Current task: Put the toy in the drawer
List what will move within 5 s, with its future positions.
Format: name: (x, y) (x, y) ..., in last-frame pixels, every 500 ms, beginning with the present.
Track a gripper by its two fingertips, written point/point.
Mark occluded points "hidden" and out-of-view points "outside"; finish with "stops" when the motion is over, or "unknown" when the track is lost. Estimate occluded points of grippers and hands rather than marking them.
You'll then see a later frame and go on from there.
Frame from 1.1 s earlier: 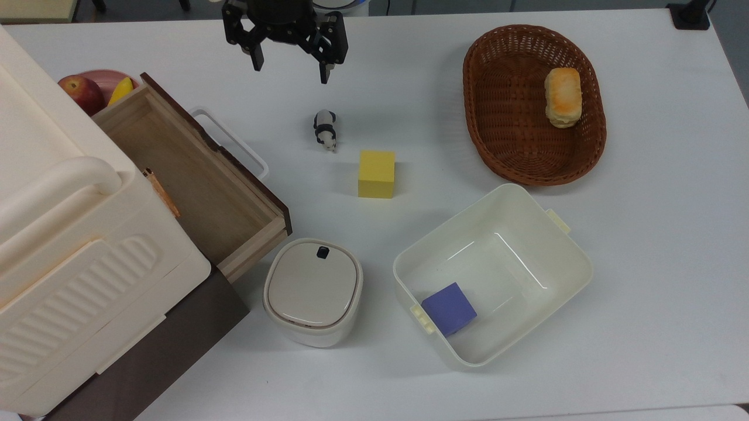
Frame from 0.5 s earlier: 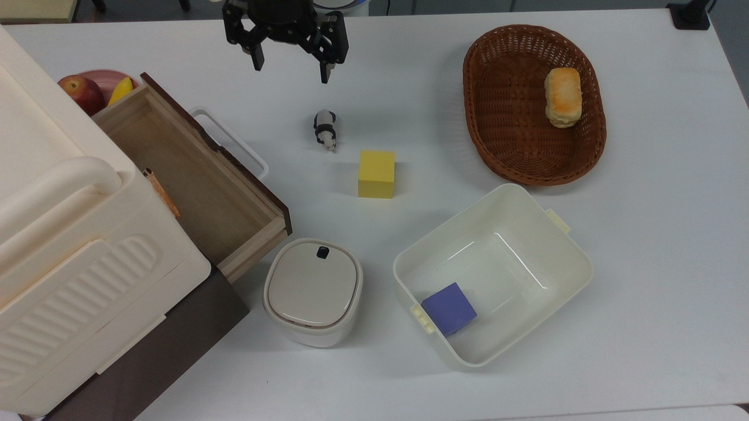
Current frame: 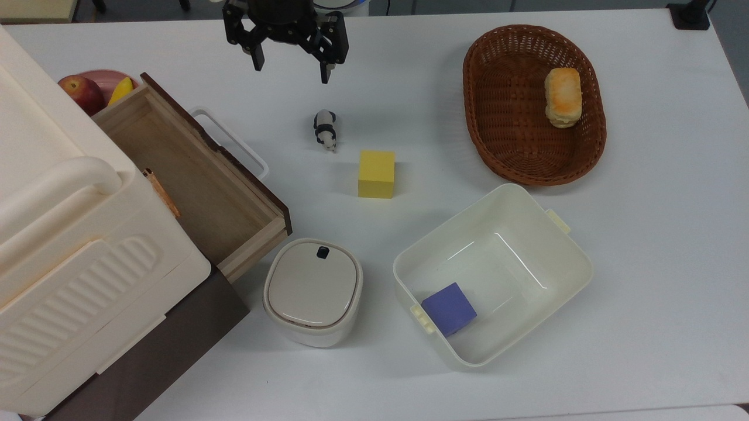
gripper: (262, 66)/(323, 77) (265, 68)/(326, 76) (271, 67)/(331, 69) (302, 76)/(358, 71) (332, 102)/(384, 97) (333, 110)/(381, 101) (327, 118)/(371, 109) (328, 129)/(369, 120) (318, 128)/(361, 118) (311, 132)/(349, 122) (310, 127)/(332, 122)

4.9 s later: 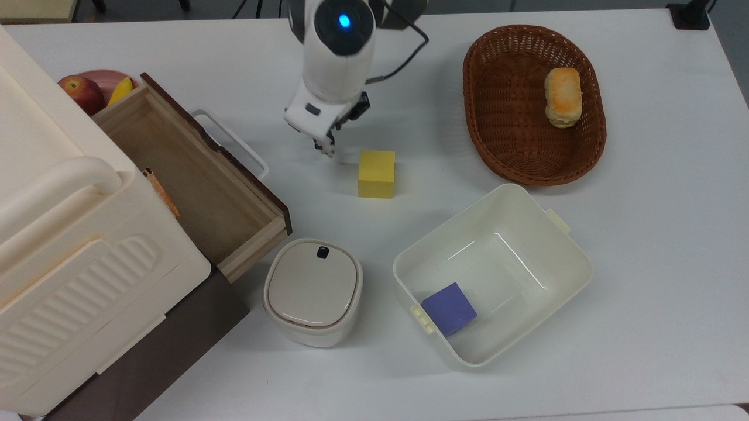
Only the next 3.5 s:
black and white panda toy: (324, 136) (257, 108) (167, 104) (168, 156) (173, 166) (176, 172) stops
gripper: (315, 131)/(337, 126) (267, 100)/(294, 96) (155, 99)/(186, 100) (162, 150)/(190, 150) (165, 159)/(197, 160) (141, 149)/(204, 150) (199, 105)/(263, 111) (259, 77)/(322, 80)

